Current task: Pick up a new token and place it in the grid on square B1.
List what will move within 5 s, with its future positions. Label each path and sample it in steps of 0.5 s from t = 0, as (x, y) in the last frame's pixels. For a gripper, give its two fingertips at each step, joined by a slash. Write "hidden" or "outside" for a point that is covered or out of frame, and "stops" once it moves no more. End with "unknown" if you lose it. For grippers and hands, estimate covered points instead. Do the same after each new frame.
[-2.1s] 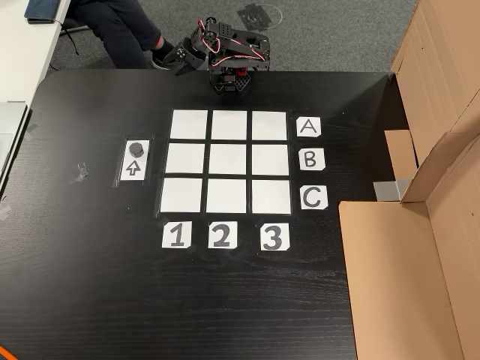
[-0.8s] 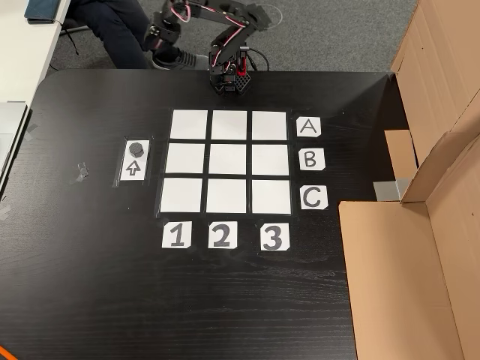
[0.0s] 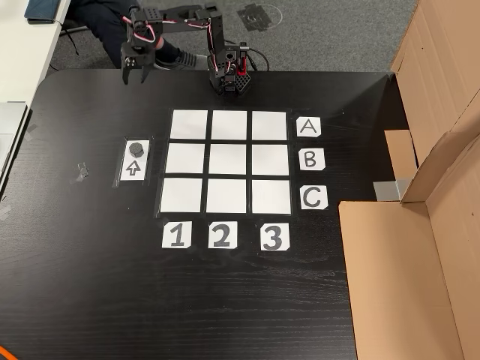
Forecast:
dark grey round token: (136, 149) (136, 149) (136, 149) (136, 149) (136, 149) (136, 149) (136, 149) (135, 144) (132, 128) (135, 112) (157, 111)
gripper: (140, 82)/(131, 83) (135, 102)/(126, 104) (133, 124)/(125, 127) (142, 138)/(130, 145) (143, 143)/(129, 151) (143, 147)/(129, 154) (142, 149)/(129, 156) (140, 149)/(133, 153) (140, 138)/(132, 141) (136, 115)/(128, 117) (164, 111)/(157, 114)

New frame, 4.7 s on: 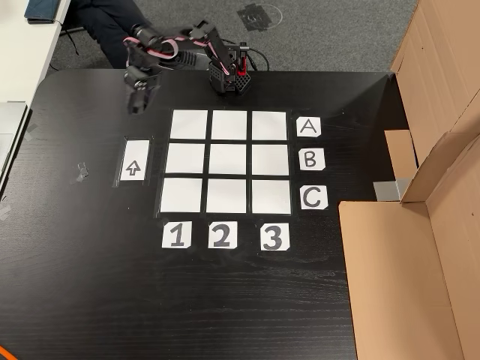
dark grey round token: (138, 106) (170, 114) (186, 127) (187, 139) (185, 146) (182, 152) stops
gripper: (143, 112)/(135, 114) (178, 114)/(172, 118) (195, 125)/(190, 131) (195, 137)/(190, 143) (191, 144)/(186, 151) (188, 149)/(184, 156) (188, 152)/(183, 158) (188, 152)/(183, 158) (189, 152)/(183, 160) (189, 151)/(178, 165) (190, 138)/(179, 151)

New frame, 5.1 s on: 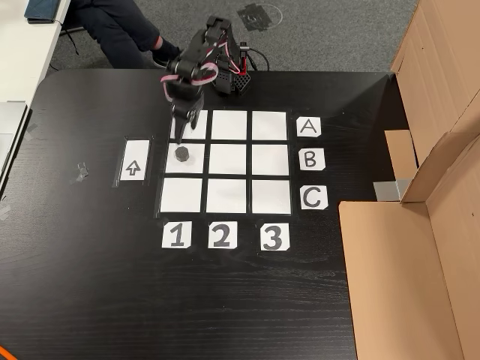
gripper: (192, 133)/(181, 145) (199, 98)/(187, 104) (187, 63)/(176, 58) (170, 47)/(156, 38) (170, 46)/(162, 41) (164, 48)/(157, 42) (160, 59)/(154, 55) (165, 71)/(160, 68) (168, 73)/(163, 70) (169, 73)/(166, 71) (171, 74)/(168, 72)

